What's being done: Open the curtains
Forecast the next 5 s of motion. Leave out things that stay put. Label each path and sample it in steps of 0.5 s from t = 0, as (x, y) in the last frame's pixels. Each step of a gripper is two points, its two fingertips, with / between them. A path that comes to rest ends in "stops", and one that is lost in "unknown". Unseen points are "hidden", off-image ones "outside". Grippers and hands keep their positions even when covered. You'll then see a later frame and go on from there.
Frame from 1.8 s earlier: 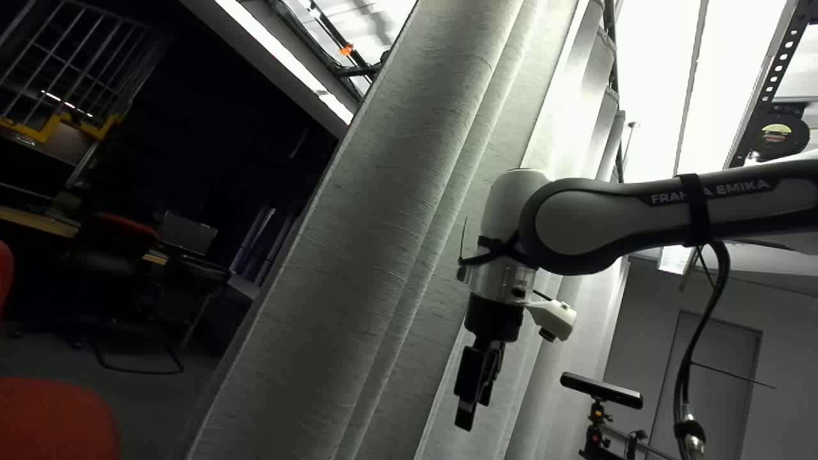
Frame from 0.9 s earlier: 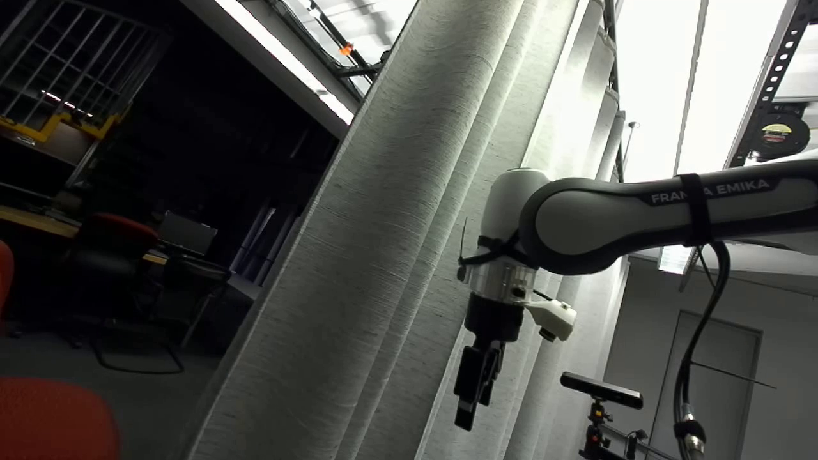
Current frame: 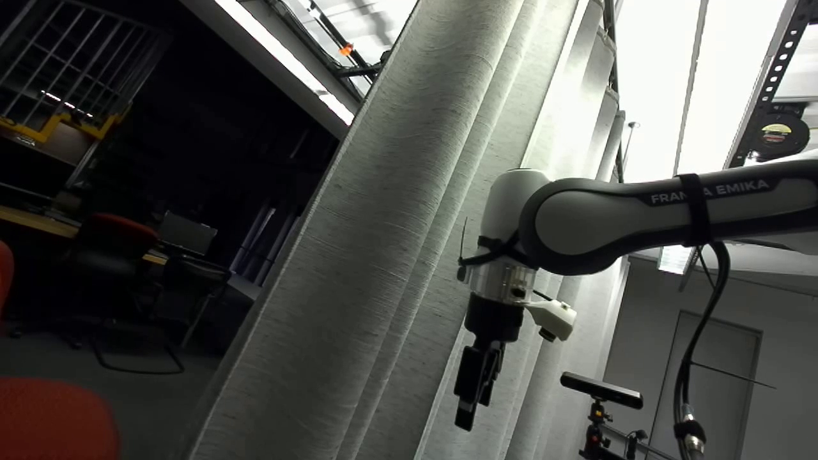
gripper: (481, 402)/(464, 425) (482, 402)/(464, 425) (482, 402)/(464, 425) (482, 402)/(464, 425) (482, 402)/(464, 425) (482, 402)/(464, 425) (482, 402)/(464, 425) (481, 402)/(464, 425) (461, 394)/(445, 416) (445, 381)/(440, 403) (419, 324)/(410, 341)

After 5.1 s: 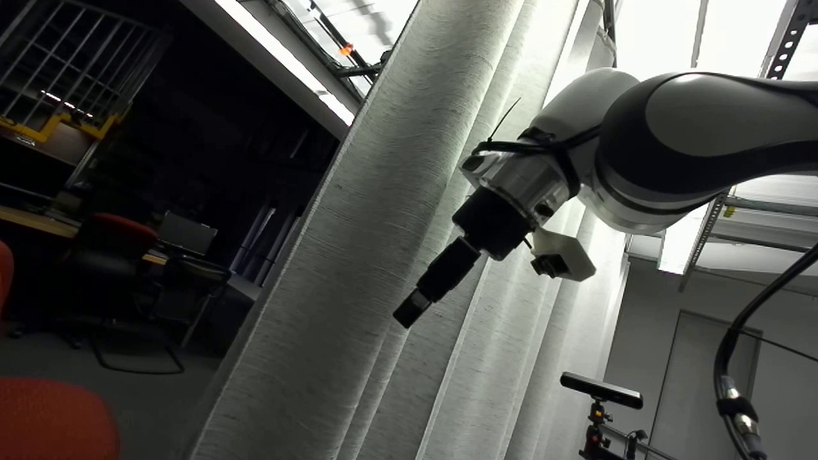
grey fabric curtain: (450, 249) (449, 249) (447, 250) (446, 250) (445, 250) (443, 251) (443, 252) (459, 253) (502, 261) (530, 262) (549, 260)
gripper: (413, 308)/(401, 321) (396, 236)/(369, 224) (403, 189)/(371, 165) (404, 172)/(370, 144) (403, 150)/(366, 119) (398, 142)/(375, 125) (388, 152)/(387, 151) (411, 187)/(411, 186) (465, 222)/(464, 222) (503, 251)/(503, 251) (538, 269)/(538, 269)

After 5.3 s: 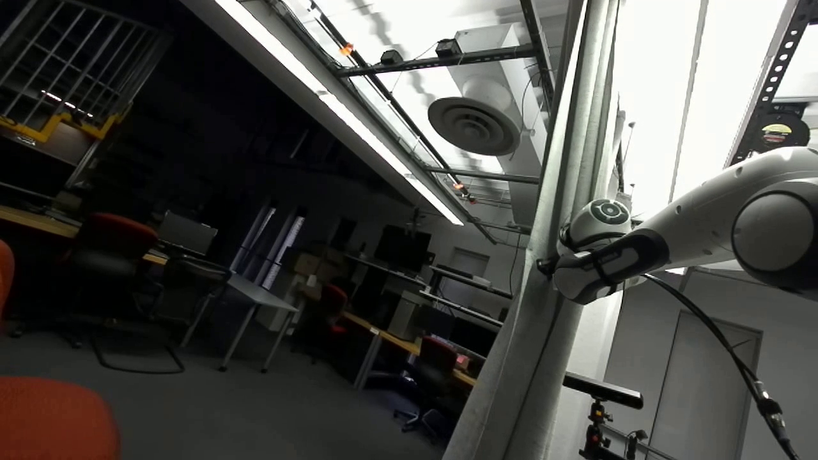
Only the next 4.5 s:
grey fabric curtain: (559, 259) (544, 256) (526, 260) (510, 265) (509, 265) (514, 260) (515, 259) (519, 259) (522, 258) (525, 258)
gripper: (550, 278)/(549, 278) (509, 269)/(509, 269) (461, 252)/(460, 252) (453, 248)/(452, 248) (447, 272)/(441, 270) (445, 314)/(423, 308) (461, 316)/(441, 313) (492, 317)/(485, 323) (495, 323)/(490, 329) (495, 323)/(490, 329)

